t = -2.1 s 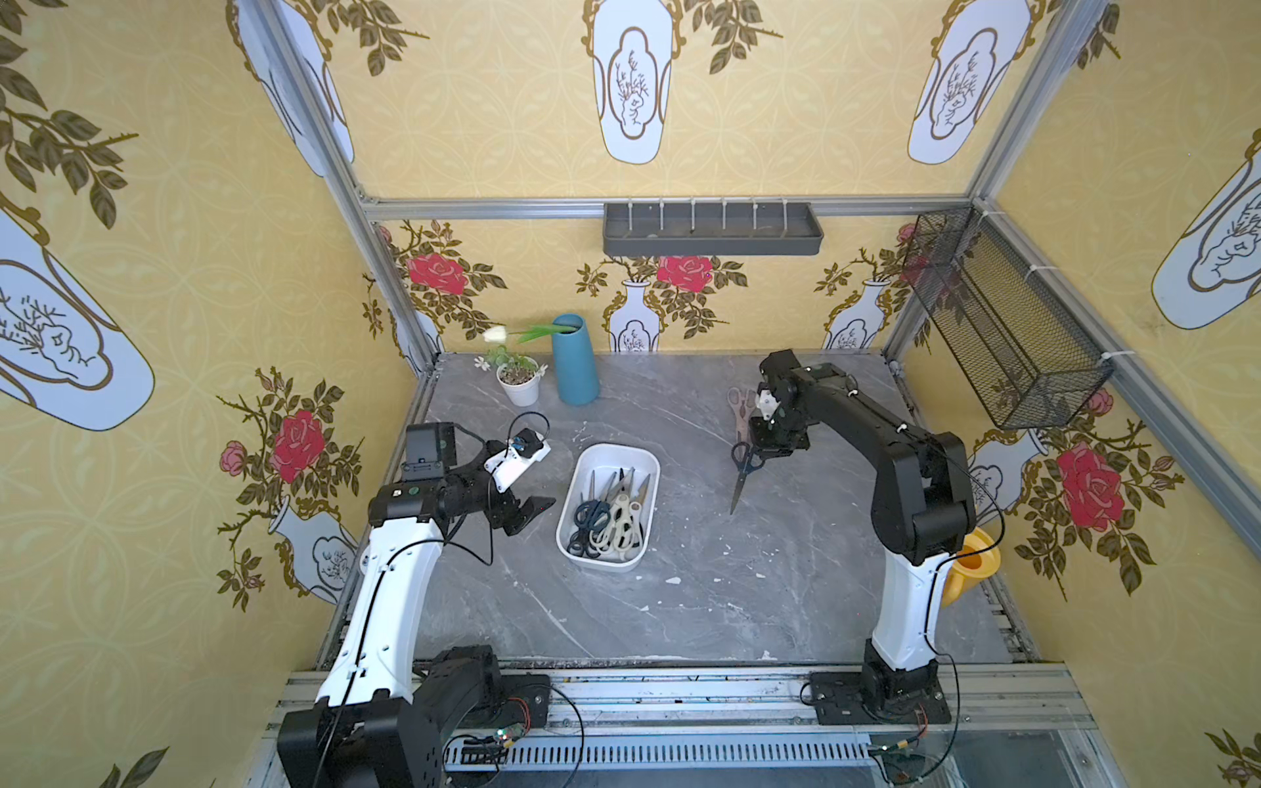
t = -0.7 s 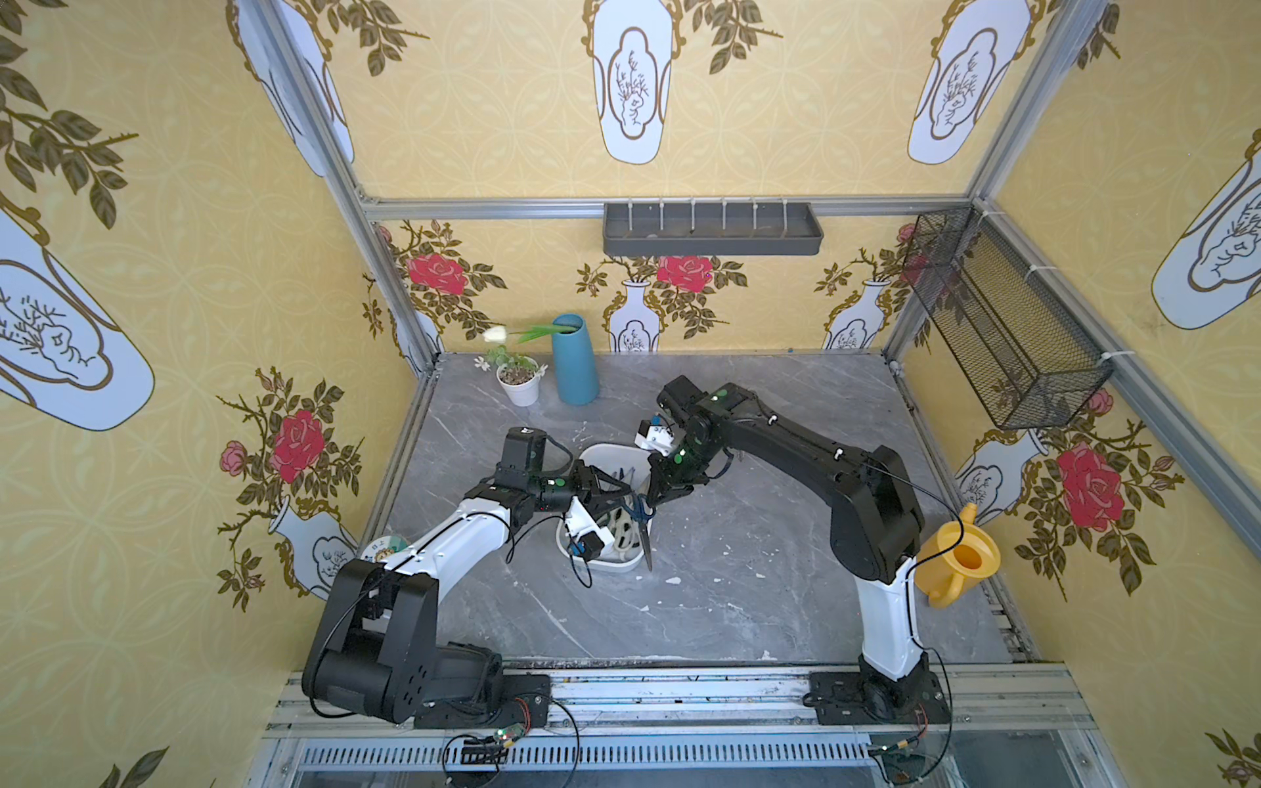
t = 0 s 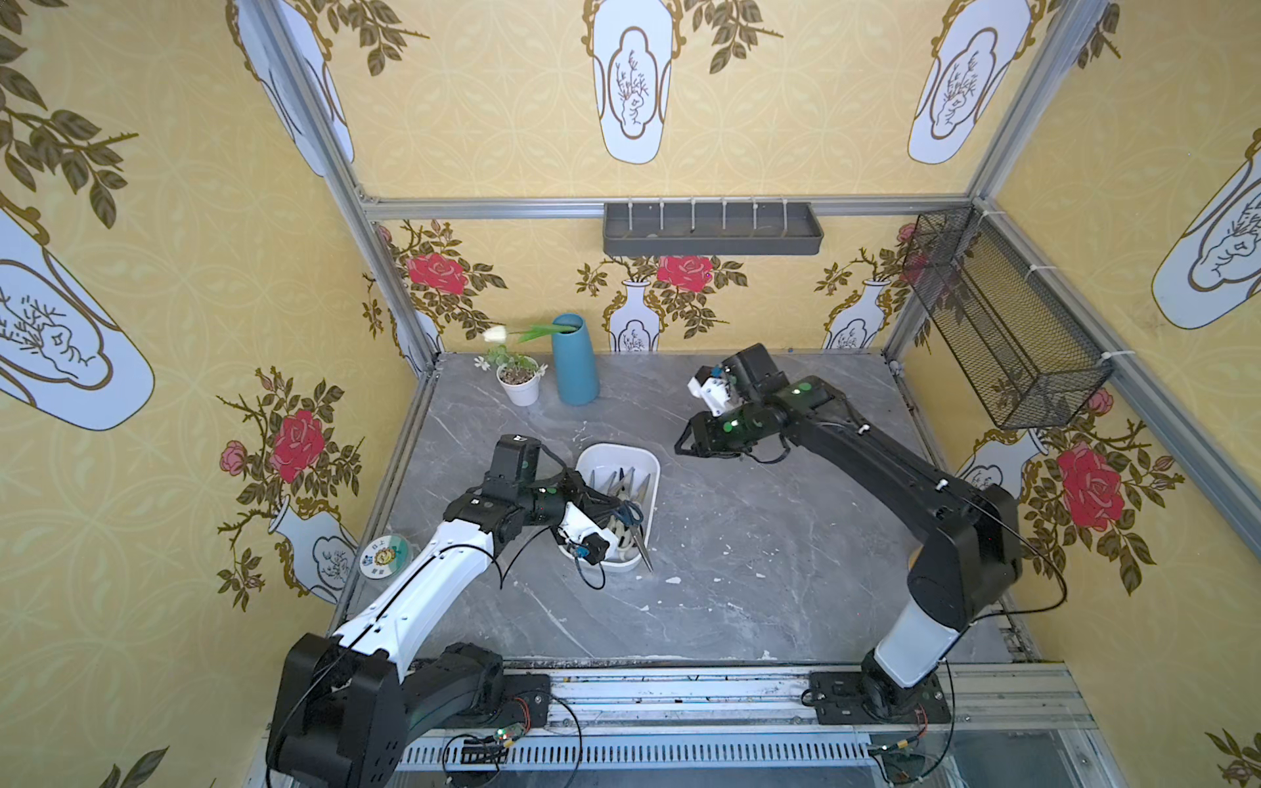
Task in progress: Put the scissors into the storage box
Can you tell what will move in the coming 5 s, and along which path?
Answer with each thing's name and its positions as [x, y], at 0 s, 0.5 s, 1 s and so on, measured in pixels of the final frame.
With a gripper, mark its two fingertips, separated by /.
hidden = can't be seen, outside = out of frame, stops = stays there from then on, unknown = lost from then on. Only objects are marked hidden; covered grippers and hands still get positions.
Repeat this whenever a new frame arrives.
blue-handled scissors: [633, 528] [616, 509] stops
pink scissors: hidden [741, 420] [741, 420] [741, 420] [741, 420] [741, 420] [741, 420] [741, 420] [741, 447] [734, 500] [734, 523]
robot's left gripper: [617, 503]/[616, 507] [601, 522]/[602, 524] [597, 534]/[600, 533] [583, 501]/[597, 502] [555, 465]/[569, 477] [552, 480]/[566, 494] [557, 483]/[569, 499] [557, 487]/[569, 504] [554, 491]/[565, 508] [565, 485]/[573, 504] [618, 464]/[617, 489]
robot's right gripper: [674, 451]/[690, 451] [705, 448]/[719, 453] [704, 453]/[717, 459] [727, 425]/[748, 438] [762, 402]/[782, 407] [758, 402]/[775, 406] [754, 402]/[769, 407] [753, 392]/[762, 395] [755, 418]/[757, 418] [749, 479]/[751, 480] [748, 494]/[750, 494]

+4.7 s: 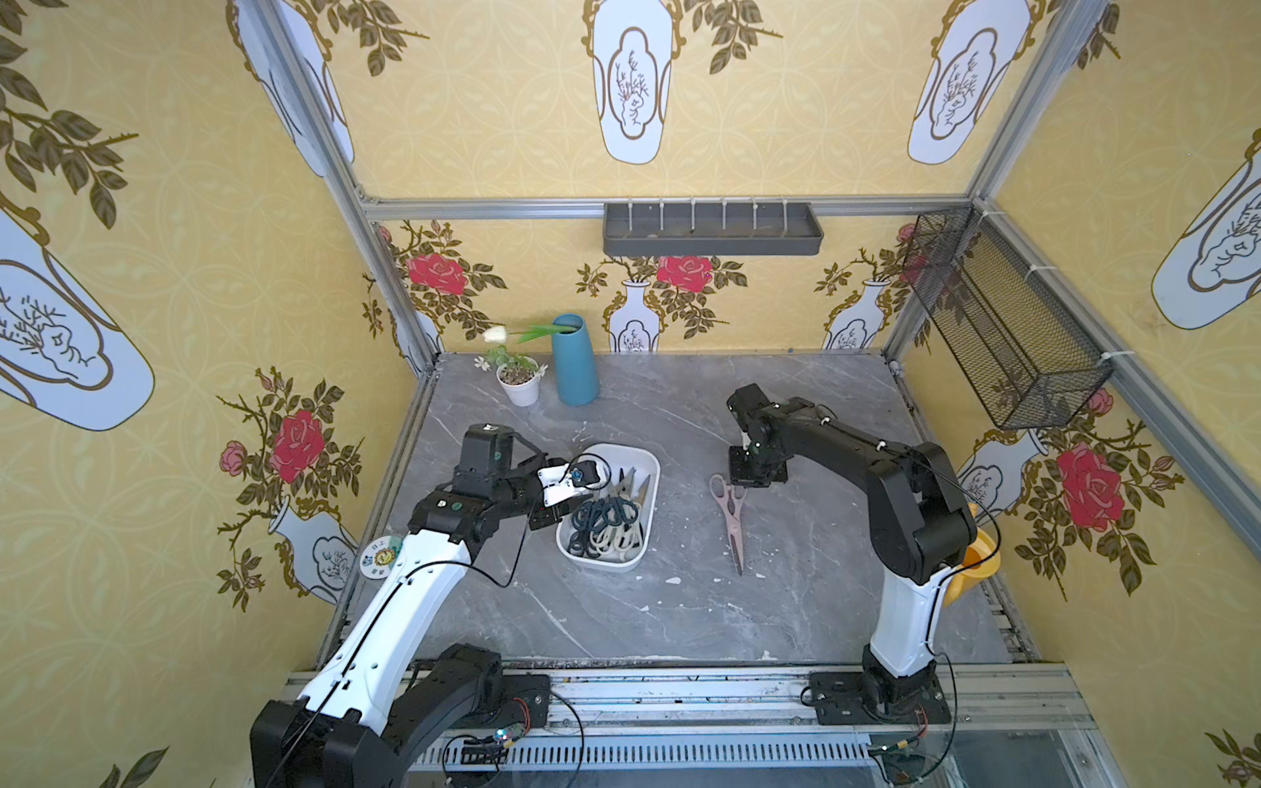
pink scissors: [731, 516] [735, 526] [735, 524] [727, 521] [725, 530] [692, 536] [690, 544] [688, 547] [660, 519] [629, 496] [619, 494]
robot's left gripper: [585, 472]/[590, 494] [627, 471]/[624, 495] [624, 485]/[621, 510] [624, 486]/[621, 510] [642, 485]/[633, 511] [677, 500]/[664, 516] [678, 501]/[671, 509] [674, 509]/[672, 511] [647, 498]/[647, 503] [605, 530]/[607, 531] [606, 520]/[608, 519]
robot's right gripper: [746, 484]/[748, 484] [745, 490]/[758, 491] [744, 487]/[757, 488] [746, 494]/[747, 494] [745, 495]/[747, 495] [707, 502]/[709, 502] [701, 509]/[703, 509] [698, 506]/[708, 506] [742, 436]/[760, 445] [703, 464]/[721, 473] [699, 490]/[717, 499]

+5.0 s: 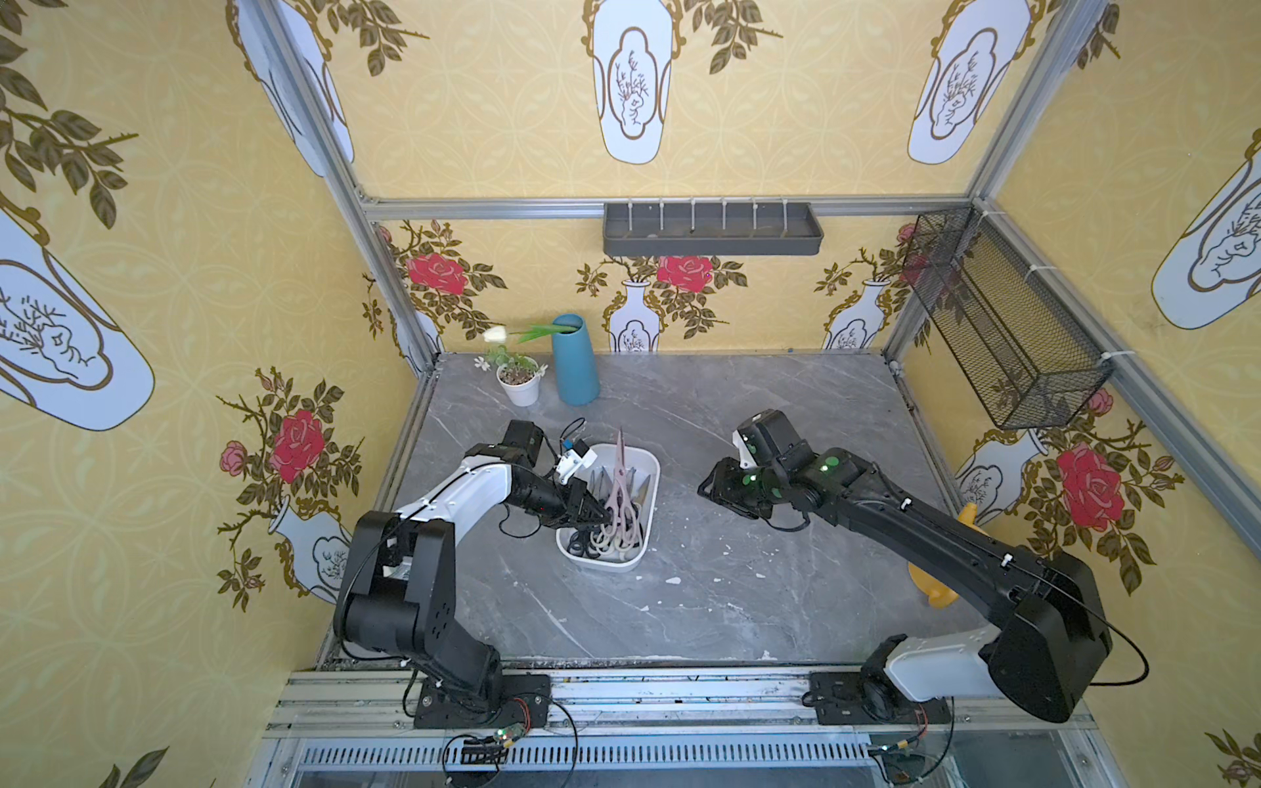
robot's left gripper: [606, 520]/[608, 519] [602, 531]/[608, 528] [585, 501]/[612, 504] [504, 480]/[552, 485] [468, 495]/[520, 491] [460, 485]/[509, 474] [461, 484]/[510, 477] [460, 492]/[510, 484] [467, 490]/[517, 488] [473, 476]/[522, 478] [468, 472]/[519, 472]
robot's right gripper: [699, 490]/[717, 499] [695, 494]/[714, 503] [696, 471]/[736, 489] [771, 448]/[819, 468] [802, 470]/[851, 496] [837, 488]/[888, 500] [837, 487]/[884, 496] [835, 476]/[880, 483] stops

